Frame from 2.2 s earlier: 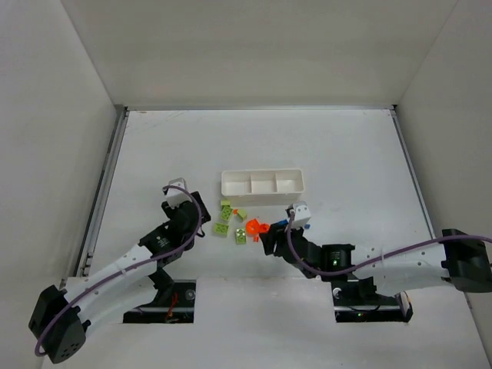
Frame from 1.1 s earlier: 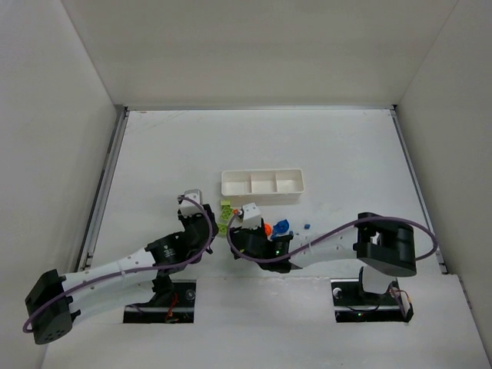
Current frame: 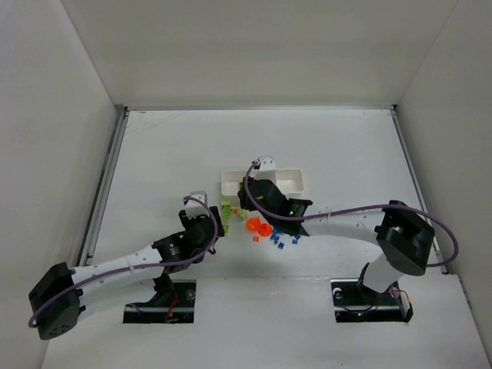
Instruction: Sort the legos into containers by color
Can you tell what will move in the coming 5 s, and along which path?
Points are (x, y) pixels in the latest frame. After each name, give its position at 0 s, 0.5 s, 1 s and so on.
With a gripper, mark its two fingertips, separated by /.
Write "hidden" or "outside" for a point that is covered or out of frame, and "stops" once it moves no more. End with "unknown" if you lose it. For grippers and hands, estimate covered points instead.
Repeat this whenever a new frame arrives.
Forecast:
lime green square brick: (221, 229) hidden hidden hidden hidden hidden (236, 191) stops
small lime green brick: (242, 214) (242, 214) (242, 214) (242, 214) (242, 214) (242, 214) hidden (241, 204) hidden hidden (239, 187)
robot's left gripper: (201, 219)/(218, 218) (209, 226)/(227, 227) (212, 230)/(228, 231) (216, 225)/(229, 226) (209, 200)/(222, 198) (223, 184)/(235, 183) (212, 181)/(228, 178) (207, 220)/(222, 219) (209, 223)/(226, 223) (216, 217)/(230, 218) (219, 214)/(228, 214)
robot's right gripper: (240, 192)/(247, 191) (231, 185)/(242, 183) (240, 188)/(254, 186) (246, 210)/(260, 206) (250, 217)/(263, 214) (246, 218)/(259, 214) (238, 219)/(251, 213) (241, 215)/(246, 213) (242, 199)/(246, 197) (240, 186)/(253, 184) (243, 197)/(256, 194)

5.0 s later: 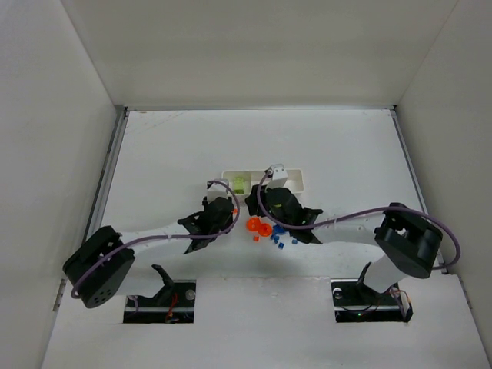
robot's left gripper: (221, 213)/(230, 214) (224, 199)/(234, 199) (223, 186)/(236, 185) (214, 205)/(227, 204) (216, 213)/(232, 213) (217, 203)/(230, 203) (223, 202)/(232, 202) (236, 180)/(246, 180) (231, 176)/(245, 176) (228, 204)/(237, 205) (229, 216)/(238, 217)
robot's right gripper: (246, 199)/(259, 196) (256, 202)/(269, 199) (249, 213)/(262, 209) (255, 213)/(268, 210) (256, 214)/(269, 211) (256, 215)/(269, 212) (256, 215)/(269, 212) (259, 214)/(272, 211) (261, 213)/(272, 211) (259, 224)/(264, 222) (257, 221)/(263, 220)

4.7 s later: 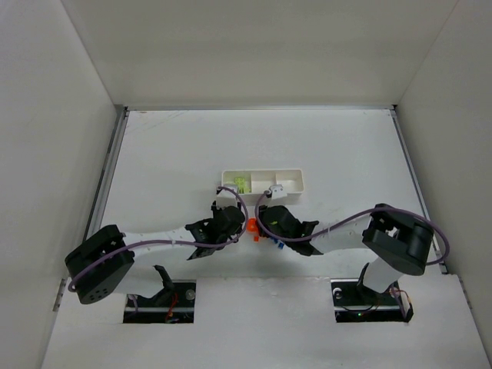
round orange piece: (253, 225) (255, 218) (260, 201) (261, 187) stops
robot's left gripper: (229, 216)/(238, 217) (228, 216)/(239, 216) (227, 215)/(238, 215) (228, 213)/(239, 213) (231, 211)/(239, 210) (233, 210)/(237, 209) (238, 211)/(242, 211) (252, 191)/(256, 191) (233, 222)/(239, 222) (225, 227)/(232, 227) (229, 232)/(237, 232)
robot's right gripper: (256, 221)/(262, 220) (257, 217)/(258, 217) (267, 199)/(267, 199) (268, 180)/(278, 180) (269, 191)/(280, 190) (269, 193)/(280, 192) (272, 205)/(283, 204) (277, 213)/(284, 212) (257, 233)/(268, 229) (256, 229)/(263, 226) (254, 225)/(262, 222)

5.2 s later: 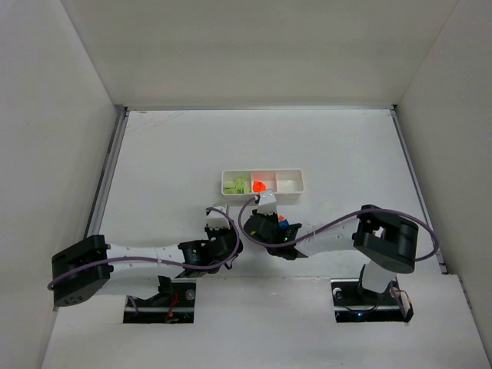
robot's left gripper: (229, 232)/(237, 232) (230, 231)/(238, 231) (241, 239)/(251, 240) (246, 240)/(257, 242) (248, 238)/(259, 240) (247, 234)/(258, 236) (246, 234)/(258, 235) (247, 232)/(258, 234) (245, 231)/(257, 233) stops
robot's right gripper: (259, 222)/(262, 221) (262, 216)/(262, 216) (267, 188)/(268, 188) (267, 188)/(272, 187) (269, 226)/(271, 225) (279, 226)/(281, 227) (288, 226)/(292, 227) (279, 217)/(281, 218) (291, 213)/(292, 213) (276, 215)/(277, 215) (288, 218)/(293, 219)

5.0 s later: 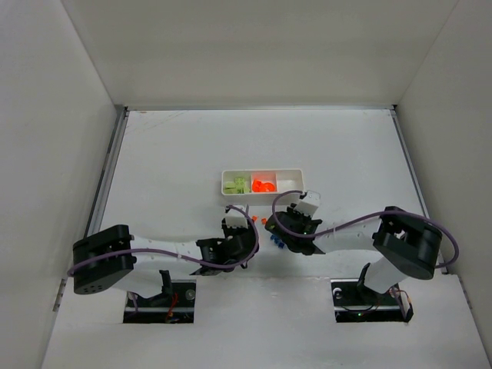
robot's left gripper: (243, 230)/(255, 231) (242, 230)/(254, 231) (239, 229)/(251, 230) (229, 225)/(240, 224) (228, 225)/(240, 225) (229, 229)/(241, 229) (240, 237)/(253, 239) (243, 237)/(256, 239) (248, 237)/(260, 239) (253, 236)/(258, 237) (252, 213)/(257, 213)
robot's right gripper: (289, 218)/(292, 219) (279, 213)/(288, 216) (279, 213)/(285, 215) (276, 214)/(282, 216) (278, 217)/(282, 218) (279, 220)/(281, 220) (275, 215)/(277, 216) (270, 184)/(273, 184) (267, 181)/(276, 182) (278, 193)/(288, 194) (281, 205)/(288, 205)

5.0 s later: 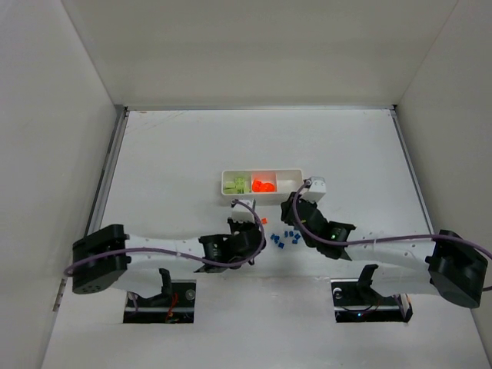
robot's left gripper: (252, 223)/(257, 224) (251, 181)/(256, 181) (253, 180)/(264, 180) (231, 202)/(241, 202) (231, 218)/(242, 218) (238, 221)/(250, 222) (250, 220)/(262, 222) (249, 218)/(259, 220) (252, 216)/(257, 217) (254, 212)/(259, 213) (255, 181)/(261, 181)
robot's right gripper: (282, 203)/(289, 203) (275, 214)/(282, 213) (263, 219)/(274, 218) (258, 221)/(267, 220) (262, 217)/(265, 217) (268, 187)/(271, 187) (265, 181)/(276, 181) (278, 190)/(288, 191) (279, 191)/(290, 191) (289, 188)/(300, 189) (296, 196)/(303, 197)

